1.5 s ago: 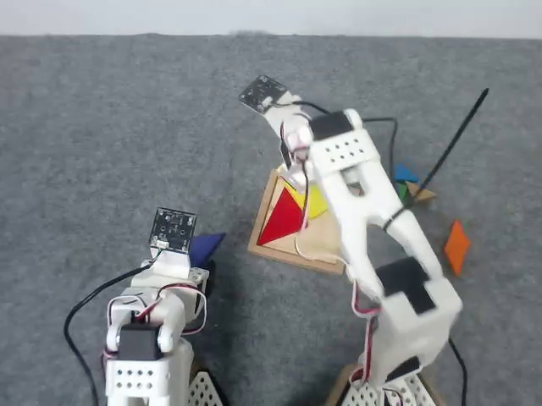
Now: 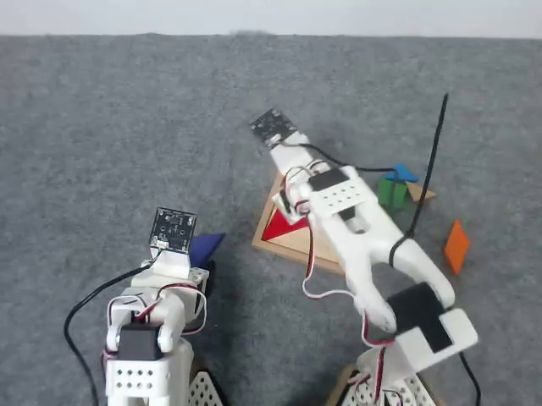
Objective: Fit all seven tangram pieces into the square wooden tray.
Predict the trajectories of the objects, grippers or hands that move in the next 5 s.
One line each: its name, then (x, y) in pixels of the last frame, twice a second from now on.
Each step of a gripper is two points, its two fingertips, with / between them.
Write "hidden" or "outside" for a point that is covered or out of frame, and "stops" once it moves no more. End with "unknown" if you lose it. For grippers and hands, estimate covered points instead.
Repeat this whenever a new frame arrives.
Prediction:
right gripper: (298, 206)/(304, 201) (300, 206)/(306, 201) (302, 206)/(308, 201) (299, 206)/(305, 202) (294, 207)/(300, 203) (300, 205)/(306, 201) (308, 202)/(314, 198) (326, 199)/(333, 196) (341, 243)/(348, 240) (343, 242)/(350, 240) (346, 239)/(353, 238)

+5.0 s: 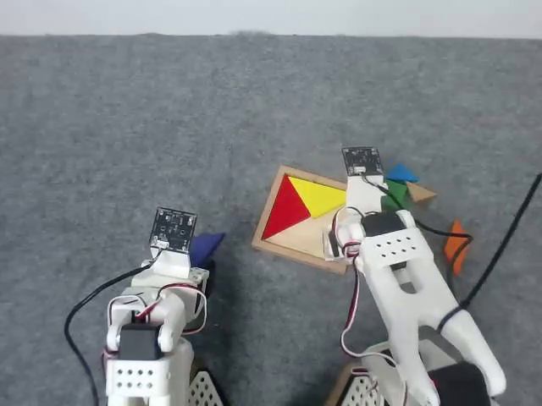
square wooden tray: (311, 219) (319, 221) (326, 222) (329, 225) (325, 228) stops
large red triangle: (286, 211) (293, 216) (300, 222) (302, 226) stops
right gripper: (346, 239)/(353, 238) (358, 236)/(365, 234) (370, 233)/(377, 231) (375, 228)/(382, 226) (384, 213)/(391, 211) (413, 199)/(422, 195) (416, 202)/(429, 194) (414, 200)/(428, 189) (419, 203)/(432, 194) (433, 213)/(445, 210) (439, 228)/(454, 230)

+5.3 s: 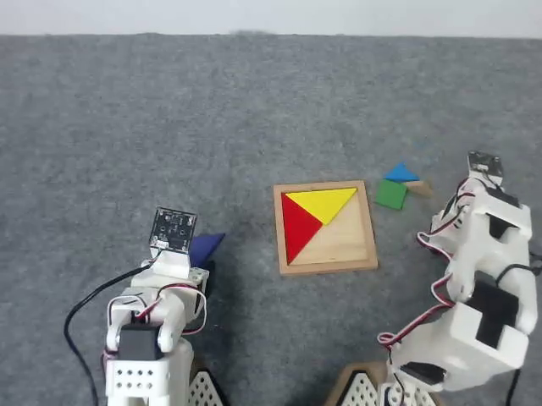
orange parallelogram: hidden (479, 251) (478, 250) hidden (454, 238) (363, 216) (346, 223) (349, 224) stops
right gripper: (442, 238)/(460, 242) (480, 250)/(496, 258) (471, 241)/(489, 247) (468, 239)/(484, 245) (446, 227)/(462, 232) (352, 205)/(368, 204) (337, 213)/(355, 211) (338, 213)/(355, 210) (339, 205)/(354, 203) (340, 212)/(352, 210) (350, 213)/(359, 212)

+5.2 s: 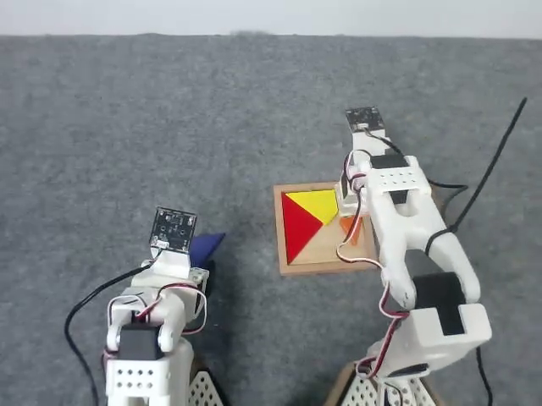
orange parallelogram: (351, 222) hidden hidden (353, 230) (352, 228) (351, 223) (351, 223) hidden hidden (322, 245) (322, 246)
right gripper: (355, 213)/(363, 211) (328, 215)/(335, 212) (344, 221)/(352, 218) (354, 223)/(362, 220) (355, 225)/(362, 222) (355, 220)/(362, 217) (347, 228)/(354, 226) (335, 240)/(342, 237) (333, 242)/(341, 239) (331, 243)/(339, 240) (344, 239)/(352, 236)

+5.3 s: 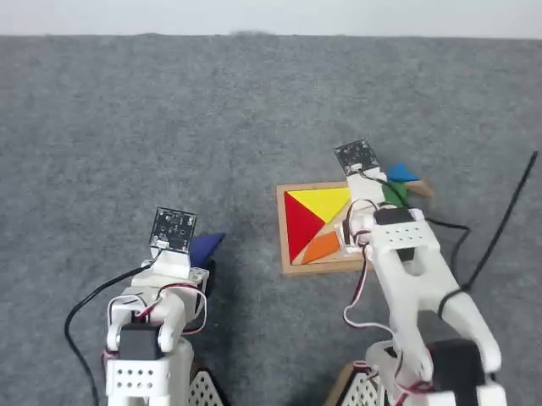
right gripper: (354, 235)/(362, 233) (338, 231)/(346, 228) (340, 228)/(348, 225) (336, 231)/(344, 228) (345, 227)/(353, 225) (355, 223)/(362, 221) (411, 188)/(422, 186) (411, 188)/(424, 181) (397, 189)/(409, 180) (371, 191)/(382, 181) (345, 201)/(354, 192)

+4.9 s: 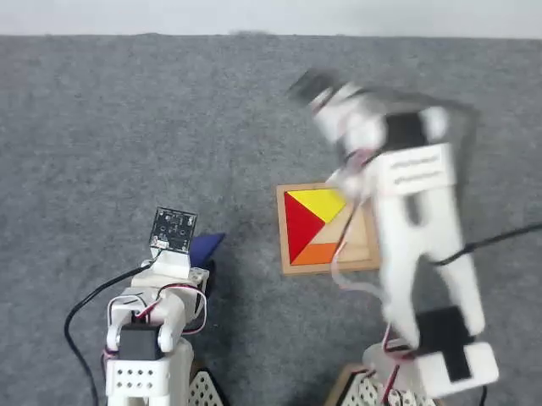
orange parallelogram: (318, 253) (318, 253) (318, 253) (333, 236) (333, 236) (330, 238) (325, 247) (322, 250) (322, 252) (320, 253) (314, 254)
small tan triangle: hidden hidden hidden (345, 217) (345, 217) hidden hidden hidden (329, 235) (326, 236) (322, 236)
right gripper: (351, 192)/(361, 183) (318, 239)/(326, 229) (318, 240)/(328, 229) (341, 219)/(350, 212) (348, 218)/(355, 213) (342, 227)/(349, 223) (329, 237)/(336, 232) (329, 242)/(336, 237) (339, 233)/(346, 229) (344, 233)/(351, 229) (338, 233)/(345, 229)

